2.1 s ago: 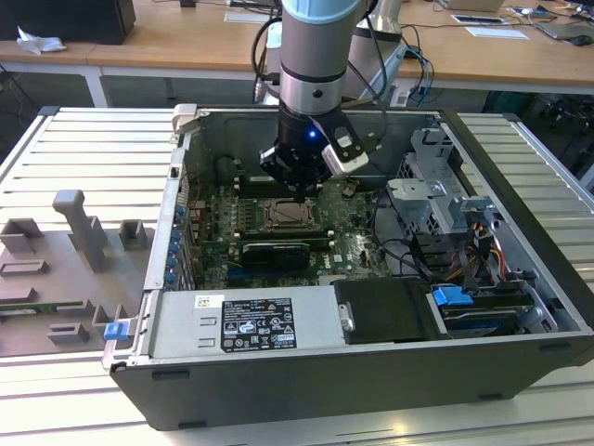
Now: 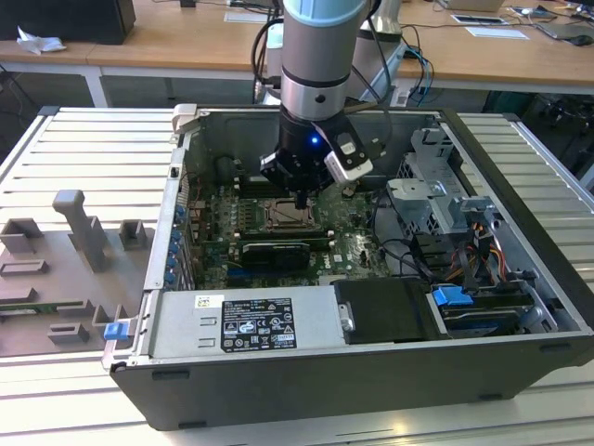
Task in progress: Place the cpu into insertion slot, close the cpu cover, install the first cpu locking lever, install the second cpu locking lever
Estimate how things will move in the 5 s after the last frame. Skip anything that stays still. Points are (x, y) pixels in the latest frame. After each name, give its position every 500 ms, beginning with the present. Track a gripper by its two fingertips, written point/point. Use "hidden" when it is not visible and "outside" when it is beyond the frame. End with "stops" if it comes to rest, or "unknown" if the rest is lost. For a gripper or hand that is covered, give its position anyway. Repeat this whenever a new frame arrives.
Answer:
gripper: (302, 208)/(301, 208) (301, 212)/(301, 212) (301, 216)/(301, 216) (299, 217)/(299, 218) (296, 218)/(296, 218) (293, 218)/(293, 218) (290, 218)/(290, 218) (285, 219)/(285, 219) (284, 221)/(283, 221) (284, 223)/(283, 223) (279, 224)/(279, 224)

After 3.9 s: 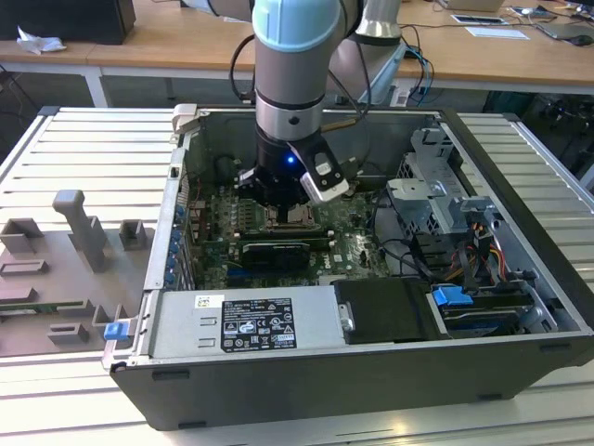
gripper: (284, 220)/(284, 220) (284, 222)/(283, 222) (280, 223)/(280, 223) (278, 225)/(278, 225) (277, 229)/(277, 229) (273, 230)/(273, 230) (269, 230)/(268, 230) stops

